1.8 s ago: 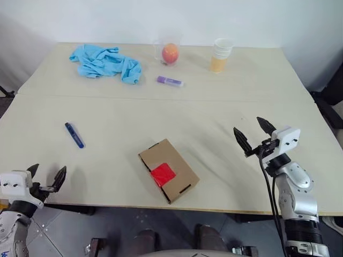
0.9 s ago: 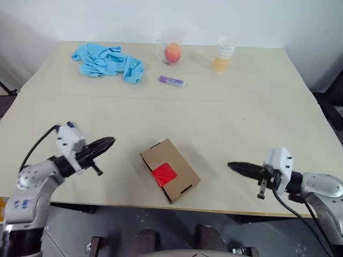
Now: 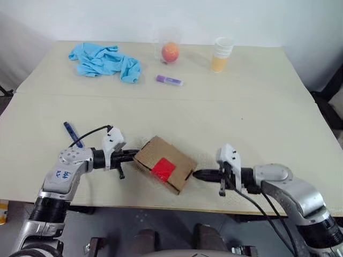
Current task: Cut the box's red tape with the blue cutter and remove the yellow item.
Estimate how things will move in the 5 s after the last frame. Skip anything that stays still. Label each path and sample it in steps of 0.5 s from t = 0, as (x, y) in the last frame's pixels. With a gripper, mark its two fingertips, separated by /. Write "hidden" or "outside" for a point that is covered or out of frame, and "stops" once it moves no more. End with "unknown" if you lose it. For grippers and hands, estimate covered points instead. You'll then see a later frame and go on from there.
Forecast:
cardboard box with red tape: (165, 165) (194, 157) (195, 152) (195, 147) (193, 145) (196, 145) stops
left gripper: (140, 152)/(140, 155) (161, 164)/(162, 167) (162, 159)/(163, 161) (163, 154)/(164, 156) (106, 144)/(113, 149) (11, 199)/(30, 199) (52, 157)/(70, 154) (70, 137)/(88, 133) (73, 135)/(84, 132) (74, 136)/(83, 134) (74, 137)/(90, 134)
right gripper: (193, 175)/(193, 172) (225, 133)/(226, 131) (223, 135)/(224, 133) (221, 138)/(222, 136) (232, 145)/(237, 134) (212, 161)/(219, 128) (228, 167)/(234, 135) (232, 169)/(238, 138) (230, 168)/(237, 137) (227, 166)/(236, 135) (224, 164)/(233, 132)

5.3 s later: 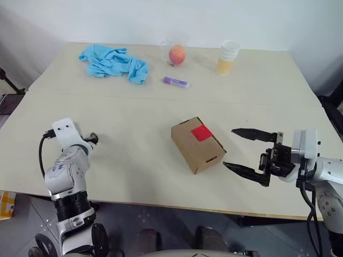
blue cutter: hidden hidden hidden (79, 136) (91, 134) (113, 134) (116, 133) (116, 134) (116, 134) (124, 138) (158, 170)
left gripper: (74, 138)/(94, 134) (72, 139)/(92, 135) (70, 140)/(88, 137) (78, 141)/(84, 140) (88, 140)/(94, 140) (104, 136)/(114, 139) (98, 134)/(118, 138) (107, 137)/(128, 138) (112, 137)/(122, 138) (120, 140)/(124, 142) (152, 168)/(153, 172)
right gripper: (222, 162)/(231, 131) (222, 164)/(231, 133) (221, 167)/(230, 135) (224, 170)/(232, 139) (227, 171)/(235, 140) (229, 172)/(238, 140) (230, 172)/(239, 137) (225, 164)/(235, 130) (226, 161)/(237, 128) (235, 171)/(245, 137) (225, 199)/(229, 165)

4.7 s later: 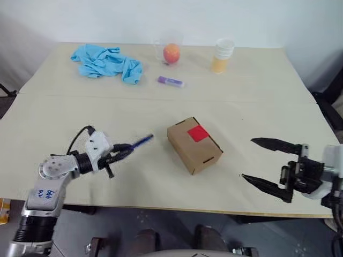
blue cutter: (137, 144) (173, 187) (180, 186) (184, 185) (183, 184) (183, 184) (183, 184) (182, 184) (187, 177) (191, 178) (192, 179)
left gripper: (131, 145)/(133, 149) (166, 183)/(166, 187) (171, 181)/(171, 186) (174, 180)/(174, 185) (174, 180)/(174, 185) (174, 180)/(174, 185) (174, 180)/(174, 185) (174, 180)/(174, 185) (178, 173)/(178, 179) (187, 174)/(186, 181) (188, 174)/(187, 181)
right gripper: (242, 175)/(251, 140) (213, 215)/(215, 183) (199, 194)/(199, 183) (188, 187)/(189, 184) (191, 187)/(191, 183) (190, 185)/(191, 182) (183, 186)/(183, 182) (182, 187)/(183, 185) (205, 190)/(217, 179) (196, 182)/(200, 177) (195, 176)/(197, 177)

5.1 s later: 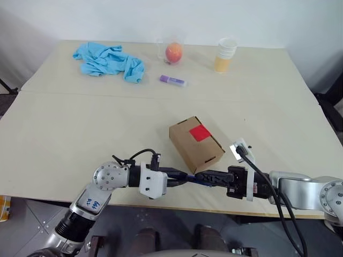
blue cutter: (192, 179) (193, 178) (190, 176) (193, 165) (204, 140) (215, 116) (218, 108) (219, 109) (219, 113) (216, 113) (213, 113)
left gripper: (188, 174)/(187, 181) (189, 173)/(188, 179) (189, 170)/(188, 181) (187, 161)/(188, 175) (189, 147)/(190, 156) (191, 133)/(192, 137) (192, 131)/(192, 133) (192, 132)/(193, 135) (192, 133)/(193, 135) (193, 132)/(194, 135) (195, 133)/(196, 136)
right gripper: (195, 175)/(197, 177) (193, 179)/(195, 177) (197, 178)/(198, 176) (203, 167)/(204, 165) (213, 142)/(213, 139) (223, 116)/(223, 113) (226, 107)/(226, 105) (226, 109)/(226, 106) (226, 113)/(226, 110) (222, 112)/(222, 109) (219, 112)/(219, 109)

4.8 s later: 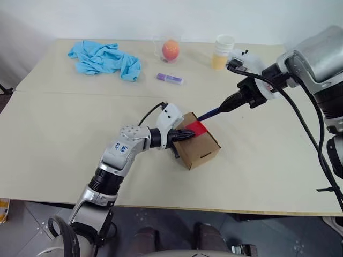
cardboard box with red tape: (193, 141) (194, 142) (194, 143) (195, 145) (196, 146) (195, 146) (194, 145) (191, 145) (189, 145) (185, 148) (182, 152)
blue cutter: (213, 112) (214, 114) (214, 116) (218, 120) (222, 126) (235, 121) (249, 119) (258, 124) (254, 140) stops
left gripper: (195, 132)/(195, 135) (196, 134)/(197, 136) (197, 135)/(198, 138) (198, 137)/(199, 140) (199, 139)/(199, 141) (197, 139)/(198, 141) (182, 143)/(182, 145) (151, 150)/(152, 152) (153, 151)/(153, 153) (158, 154)/(159, 156) (163, 157)/(164, 159)
right gripper: (219, 111)/(219, 108) (219, 113)/(219, 110) (220, 114)/(219, 112) (224, 120)/(223, 117) (228, 125)/(228, 123) (245, 121)/(245, 119) (259, 122)/(259, 119) (265, 129)/(269, 124) (250, 137)/(254, 130) (225, 149)/(227, 144) (199, 162)/(200, 158)

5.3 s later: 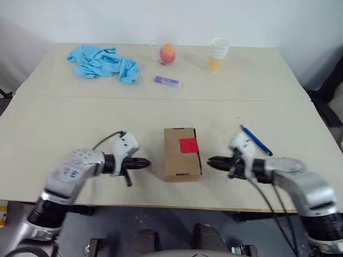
cardboard box with red tape: (182, 155) (183, 156) (184, 156) (188, 156) (192, 156) (195, 156) (194, 156) (193, 156) (193, 156) (197, 154) (223, 144)
blue cutter: (256, 140) (257, 140) (258, 141) hidden hidden hidden hidden (255, 142) (254, 142) (256, 143) (267, 147)
left gripper: (150, 162)/(150, 164) (177, 146)/(177, 149) (180, 147)/(180, 149) (182, 147)/(182, 150) (183, 148)/(183, 150) (184, 148)/(184, 150) (182, 148)/(182, 151) (181, 149)/(181, 151) (181, 149)/(181, 152) (185, 148)/(185, 150) (205, 142)/(205, 144)
right gripper: (207, 163)/(208, 160) (194, 153)/(206, 142) (197, 153)/(210, 143) (202, 151)/(211, 144) (203, 148)/(208, 144) (211, 146)/(213, 143) (215, 150)/(216, 148) (211, 153)/(211, 151) (200, 160)/(201, 157) (204, 156)/(204, 153) (232, 141)/(232, 138)

